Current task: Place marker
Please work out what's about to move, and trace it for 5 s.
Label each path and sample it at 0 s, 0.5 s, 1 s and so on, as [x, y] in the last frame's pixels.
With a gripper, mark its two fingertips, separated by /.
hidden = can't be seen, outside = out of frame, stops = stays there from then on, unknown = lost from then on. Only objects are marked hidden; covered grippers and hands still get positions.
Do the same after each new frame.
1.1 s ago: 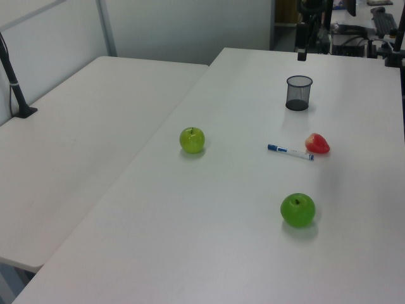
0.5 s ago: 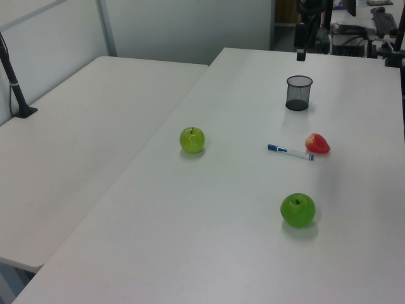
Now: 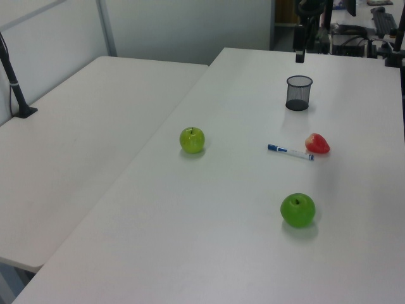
blue and white marker: [290, 152] [290, 152] [290, 152] [290, 152] [290, 152] [291, 152] [291, 151] [290, 149] [291, 128] [293, 98] [299, 84]
gripper: [309, 50]/[299, 62] [298, 70]/[289, 83] [292, 99]/[283, 113] [285, 119]/[275, 133] [280, 135]/[271, 149] [278, 143]/[272, 153] [276, 147]/[274, 150] [275, 146]/[274, 149] [275, 124]/[273, 127] [277, 93]/[275, 95] [284, 81]/[282, 83]

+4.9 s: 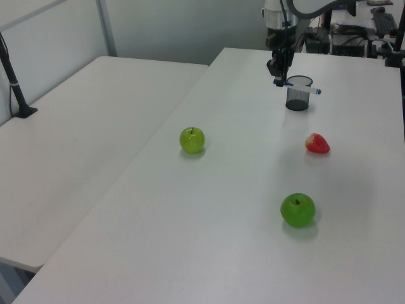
blue and white marker: [297, 87] [302, 71] [296, 61] [289, 58] [289, 67] [291, 72] [295, 82] [297, 87] stops
gripper: [282, 84]/[280, 86] [289, 65]/[286, 67] [283, 53]/[281, 55] [277, 49]/[275, 51] [279, 59]/[276, 61] [281, 65]/[278, 67] [282, 64]/[277, 68] [288, 59]/[274, 68] [280, 61]/[267, 70] [278, 61]/[268, 74] [311, 50]/[305, 64]

